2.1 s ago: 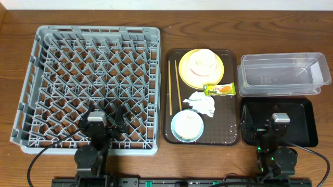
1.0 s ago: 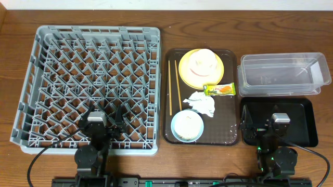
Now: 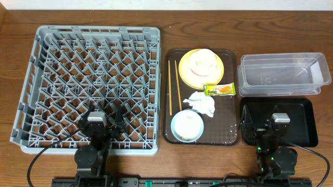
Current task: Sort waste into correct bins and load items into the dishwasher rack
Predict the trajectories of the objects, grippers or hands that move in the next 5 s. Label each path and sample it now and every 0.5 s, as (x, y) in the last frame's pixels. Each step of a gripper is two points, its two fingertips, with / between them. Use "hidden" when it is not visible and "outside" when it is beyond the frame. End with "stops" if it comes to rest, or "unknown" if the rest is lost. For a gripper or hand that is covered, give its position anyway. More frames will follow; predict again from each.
robot's left gripper: (95, 106)/(120, 106) (95, 106)/(120, 106) (95, 106)/(120, 106) (96, 105)/(121, 106) (98, 102)/(122, 104) (113, 87)/(137, 86) (151, 86)/(160, 81) (163, 94)/(174, 95) (162, 83)/(181, 86) (161, 84)/(173, 86) (162, 82)/(173, 83)

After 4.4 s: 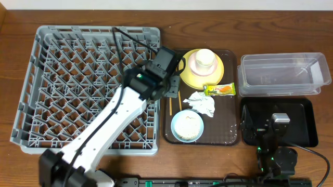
wooden chopstick: (178, 85) (178, 85) (178, 85) (178, 85) (178, 85) (178, 85) (178, 85) (177, 85) (175, 84) (176, 74) (160, 74)
robot's left gripper: (162, 84)/(174, 85) (162, 83)/(174, 85) (156, 77)/(166, 77) (165, 85)/(173, 85) (171, 87)/(177, 88) (172, 90)/(178, 90) (176, 86)/(182, 86) (176, 88)/(182, 88) (177, 86)/(178, 87) (175, 70)/(175, 70) (159, 70)/(159, 70)

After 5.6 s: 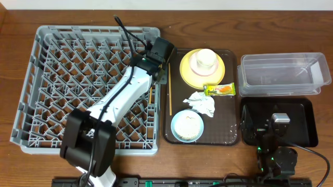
wooden chopstick: (152, 76) (153, 84) stops
robot's left gripper: (151, 74)/(152, 74) (144, 75)/(154, 76) (151, 68)/(162, 69) (168, 78)/(179, 80) (171, 83)/(182, 84) (175, 84)/(186, 85) (176, 84)/(185, 85) (173, 85)/(178, 85) (169, 88)/(176, 88) (169, 92)/(175, 92) (174, 92)/(179, 91)

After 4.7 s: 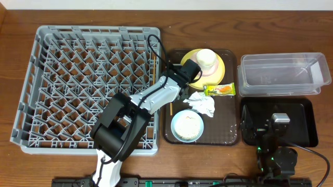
wooden chopstick: (171, 88) (174, 87) (176, 87) (176, 77) (167, 62) (152, 65) (150, 70) (153, 77) stops
robot's left gripper: (169, 92)/(176, 92) (174, 92)/(179, 91) (177, 92)/(178, 92) (176, 89)/(176, 89) (164, 69)/(165, 69) (148, 73)/(148, 73) (149, 76)/(150, 76) (149, 76)/(150, 76) (144, 76)/(155, 77) (141, 63)/(154, 63) (162, 92)/(169, 93)

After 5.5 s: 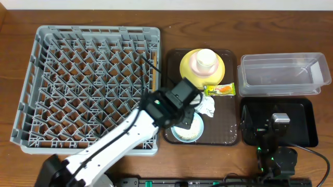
robot's left gripper: (182, 117)/(185, 117) (186, 124)/(189, 125) (182, 120)/(187, 122) (172, 109)/(185, 111) (151, 92)/(169, 90) (114, 69)/(133, 60) (91, 71)/(112, 57) stops
robot's right gripper: (246, 106)/(273, 107) (246, 106)/(273, 107) (246, 106)/(273, 107) (246, 106)/(273, 107) (246, 106)/(273, 107) (246, 106)/(273, 107) (246, 106)/(273, 107) (246, 106)/(273, 107) (245, 106)/(272, 107) (242, 109)/(267, 112) (244, 81)/(265, 85)

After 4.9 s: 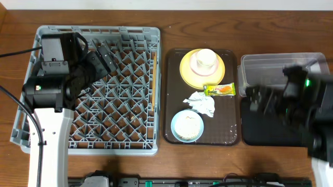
crumpled white napkin: (201, 103) (201, 103) (201, 103) (201, 103) (204, 101) (218, 92) (232, 82) (248, 74) (264, 71) (261, 77) (261, 77)
robot's right gripper: (247, 87)/(275, 93) (224, 93)/(229, 94) (201, 113)/(208, 111) (204, 109)/(212, 107) (199, 104)/(211, 102) (205, 106)/(211, 106) (208, 86)/(208, 86) (267, 73)/(267, 73) (274, 69)/(274, 69) (264, 68)/(281, 71) (237, 64)/(256, 62)

